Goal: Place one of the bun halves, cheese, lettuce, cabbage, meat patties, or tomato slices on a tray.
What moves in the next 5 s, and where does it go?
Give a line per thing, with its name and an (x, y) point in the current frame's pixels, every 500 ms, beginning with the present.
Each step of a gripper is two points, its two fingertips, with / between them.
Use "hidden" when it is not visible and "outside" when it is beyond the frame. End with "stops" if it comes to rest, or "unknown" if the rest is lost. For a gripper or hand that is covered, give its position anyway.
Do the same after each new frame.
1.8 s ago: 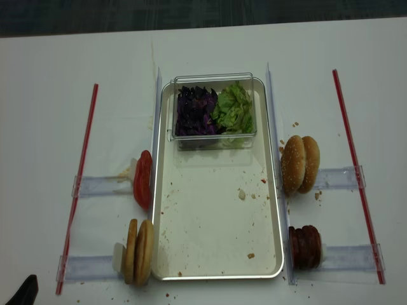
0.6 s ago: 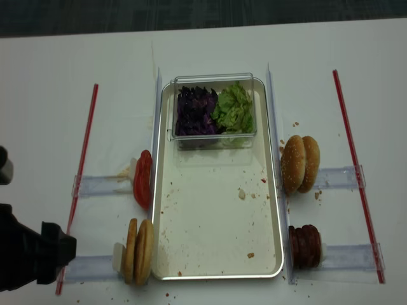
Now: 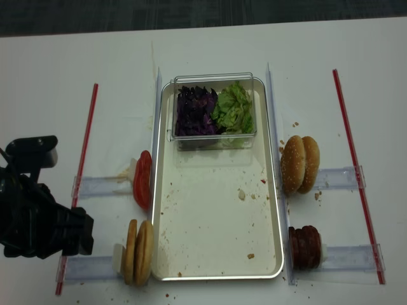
black robot gripper: (91, 243)/(81, 249) (108, 230)/(91, 233) (148, 253)/(129, 254) (167, 278)/(137, 273) (168, 275)/(135, 267) (166, 267)/(132, 257) (161, 263)/(130, 253) (155, 261)/(131, 253) (149, 260)/(132, 254) (144, 258)/(132, 254) (141, 255)/(131, 252)

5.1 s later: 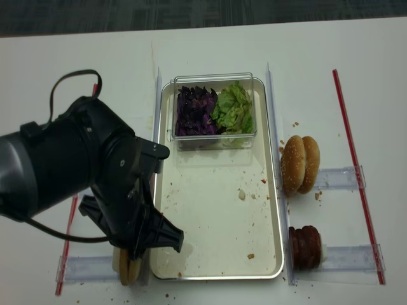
pale bottom bun half: (136, 250) (137, 250) (146, 234) (165, 217) (188, 208) (207, 197) (211, 201) (210, 209) (211, 203) (209, 200) (209, 200)
golden bottom bun half: (127, 253) (128, 253) (134, 254) (140, 254) stops
black robot gripper: (141, 255)/(131, 252) (142, 254)/(132, 252) (152, 237)/(141, 234) (169, 221)/(159, 217) (188, 211)/(180, 206) (203, 197)/(197, 195) (206, 199)/(200, 199) (205, 206)/(199, 206) (204, 201)/(198, 202) (200, 198)/(195, 199) (200, 198)/(194, 199)

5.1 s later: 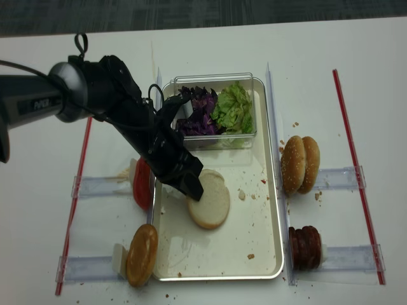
pale bottom bun half: (209, 200) (217, 209) stops
black robot gripper: (200, 198)/(194, 199) (200, 199)/(185, 195) (200, 201)/(185, 196) (204, 179)/(181, 165) (193, 163)/(167, 143) (165, 144)/(136, 124) (125, 123)/(94, 108) (106, 121)/(73, 111) (90, 127)/(55, 119) (69, 138)/(31, 131) (39, 162)/(13, 184)

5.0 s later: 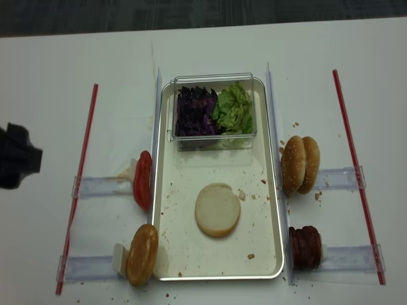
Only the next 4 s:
black robot gripper: (39, 162)/(13, 184) (8, 227)/(3, 270) (24, 264)/(20, 276) (32, 278)/(29, 278) (32, 276)/(29, 277) (30, 275)/(27, 275) stops

